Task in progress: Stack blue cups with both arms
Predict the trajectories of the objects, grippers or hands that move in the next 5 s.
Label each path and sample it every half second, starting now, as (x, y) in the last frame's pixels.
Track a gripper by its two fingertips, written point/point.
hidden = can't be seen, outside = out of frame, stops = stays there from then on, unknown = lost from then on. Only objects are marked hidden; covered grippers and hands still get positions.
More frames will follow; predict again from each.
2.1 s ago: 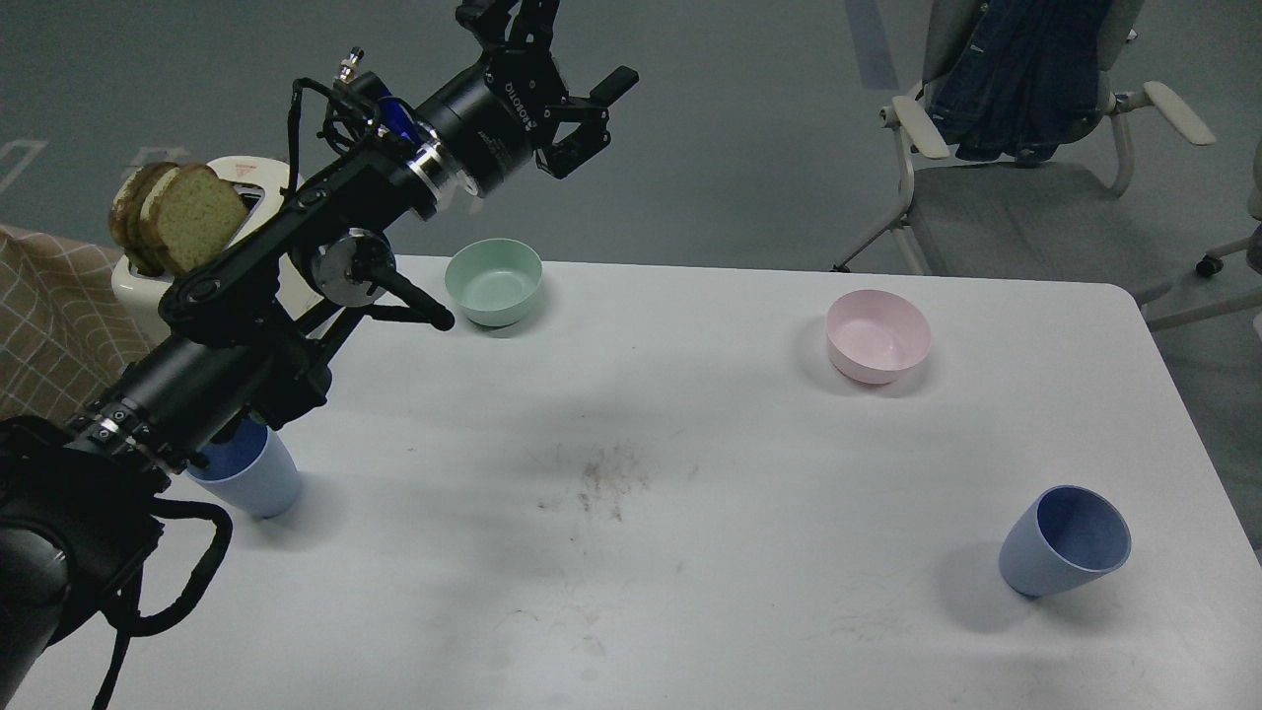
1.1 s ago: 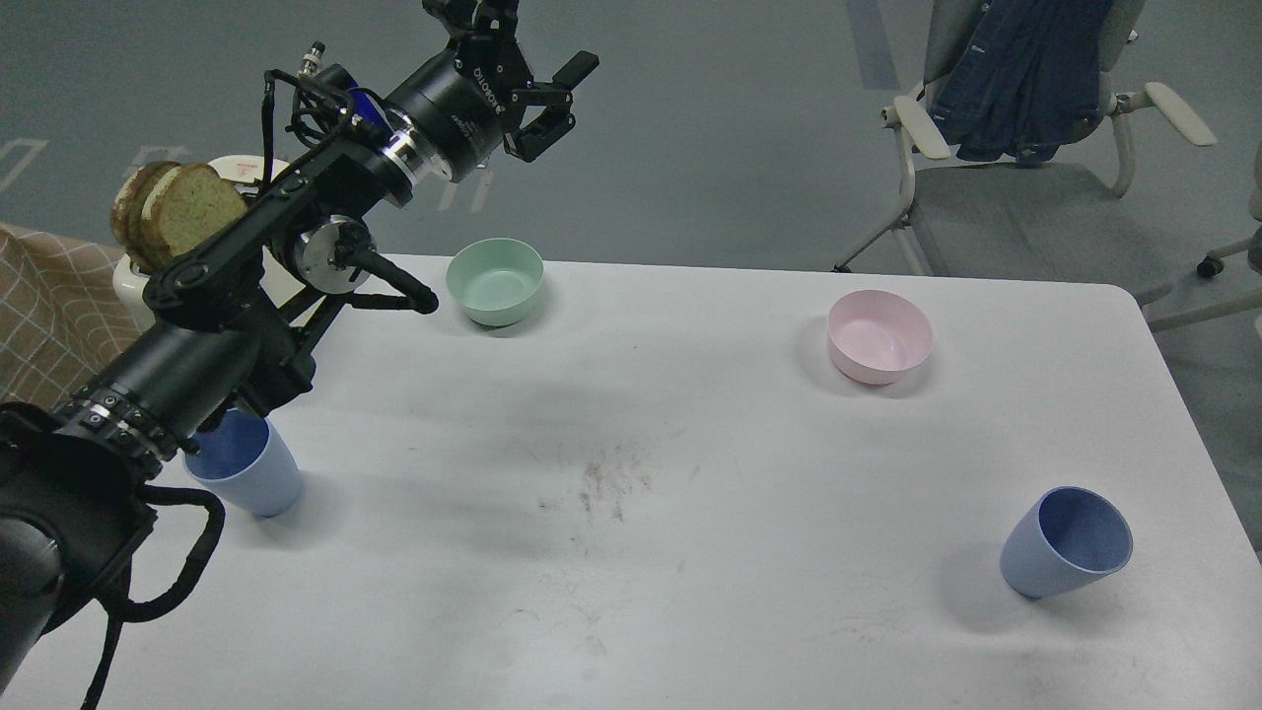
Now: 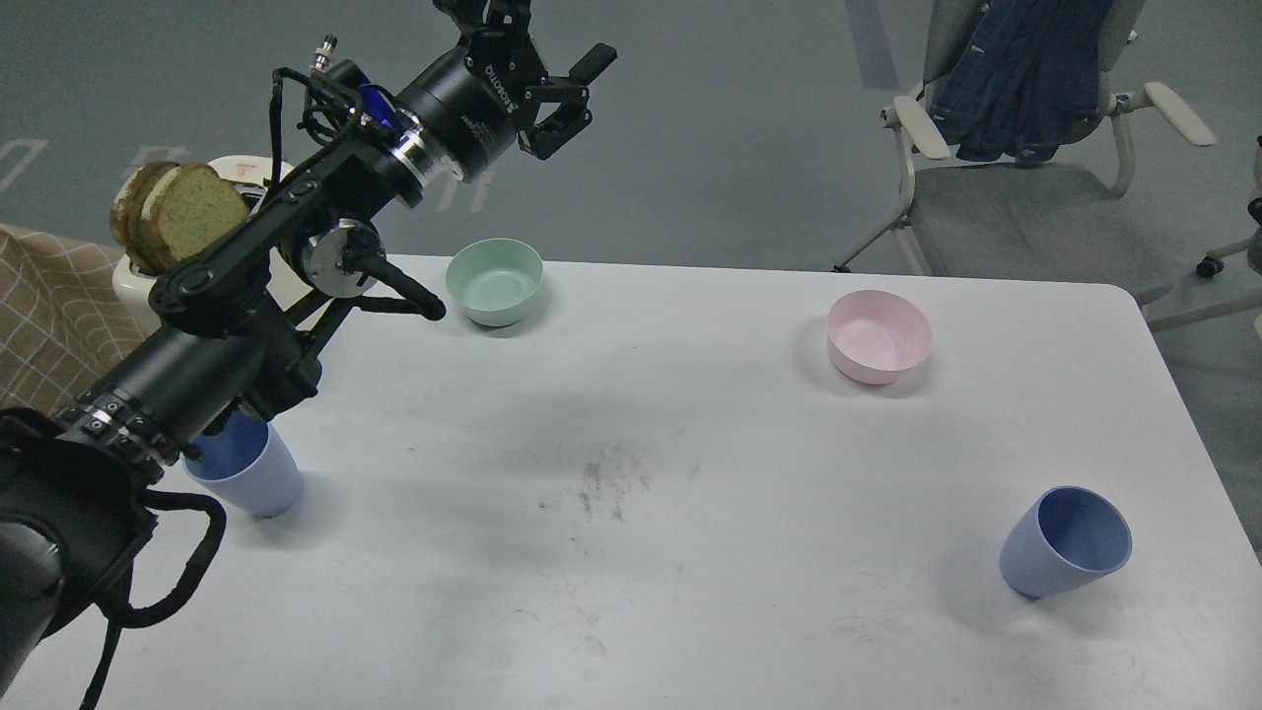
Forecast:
blue cup: (245, 463) (245, 463) (245, 463) (245, 463) (245, 463) (245, 463) (245, 463) (261, 459) (361, 384) (706, 362) (765, 437)
robot's left gripper: outside/(600, 42) outside/(596, 64) outside/(586, 62) (490, 100)/(456, 126) (276, 368)/(215, 334) (224, 412)/(163, 391) (245, 423)/(206, 412) (230, 419)/(230, 419) (328, 335)/(328, 335) (693, 296)/(693, 296) (758, 385)/(758, 385)

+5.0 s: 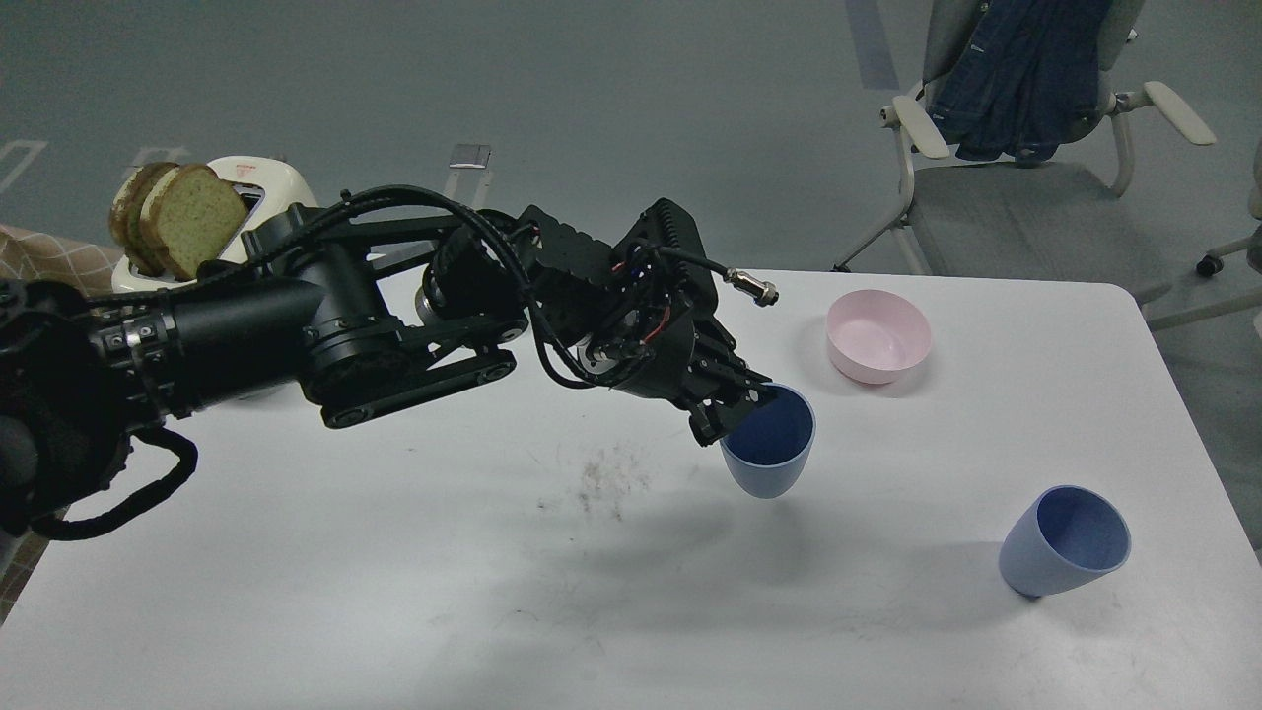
blue cup: (767, 440) (759, 474) (754, 494) stops
robot's left gripper: (759, 386)/(759, 386) (752, 418)/(752, 418) (749, 440)/(749, 440) (749, 462)/(741, 437) (775, 470)/(750, 400) (833, 118)/(767, 106) (683, 55)/(643, 101) (693, 61)/(653, 108) (702, 85)/(661, 129) (703, 90)/(662, 133) (704, 101)/(663, 144)
robot's right gripper: outside outside outside outside outside outside outside (1116, 439)/(1165, 465) (1122, 530)/(1184, 541) (1102, 539)/(1137, 547) (1095, 557)/(1095, 557)

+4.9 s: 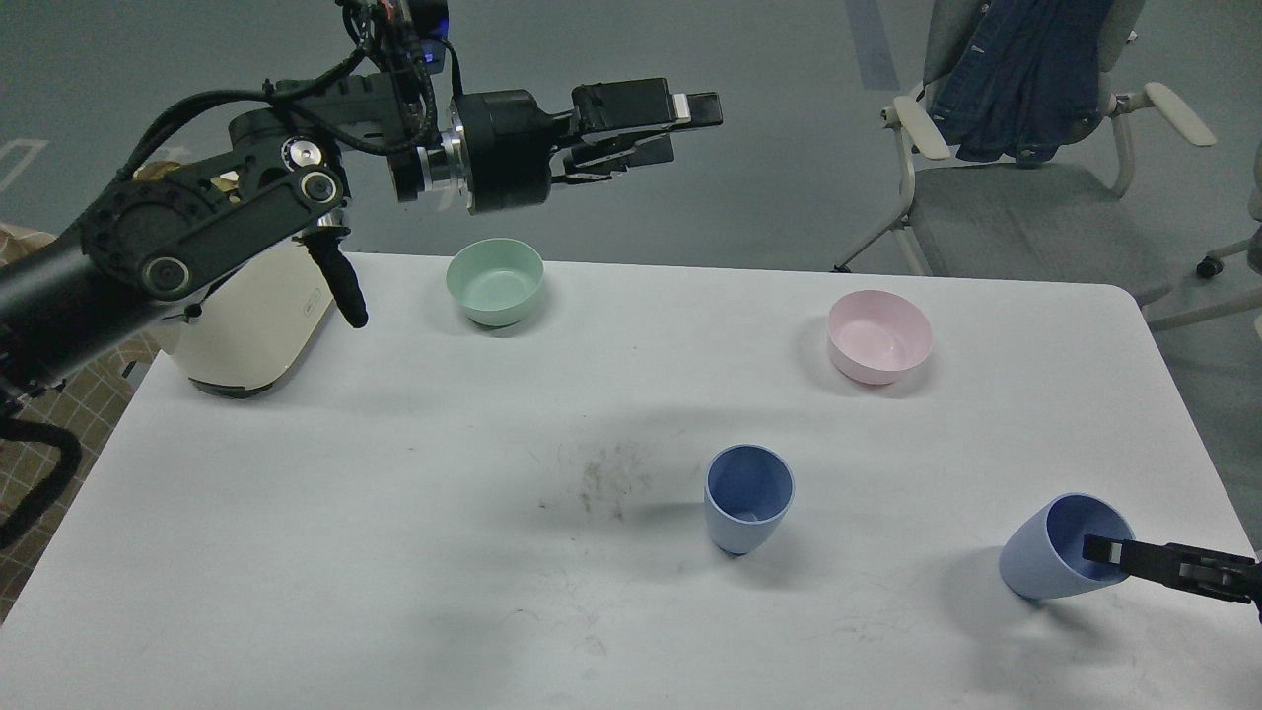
blue cup: (1065, 546) (1063, 486) (1034, 376) (926, 314) (873, 315) (818, 328) (780, 375) (788, 422) (794, 440) (772, 467) (769, 460)
robot's left gripper: (704, 100)/(663, 142) (702, 96)/(662, 140) (702, 97)/(661, 140) (708, 101)/(667, 144) (695, 97)/(655, 140) (689, 98)/(649, 141) (688, 99)/(649, 142) (682, 107)/(643, 150) stops
robot's right gripper: (1095, 558)/(1095, 558) (1104, 481)/(1104, 481) (1067, 363)/(1067, 363) (922, 268)/(922, 268) (851, 209)/(851, 209) (830, 309)/(830, 309) (794, 349)/(794, 349) (803, 397)/(803, 397) (809, 417)/(809, 417) (802, 431)/(812, 409) (804, 422)/(833, 364)

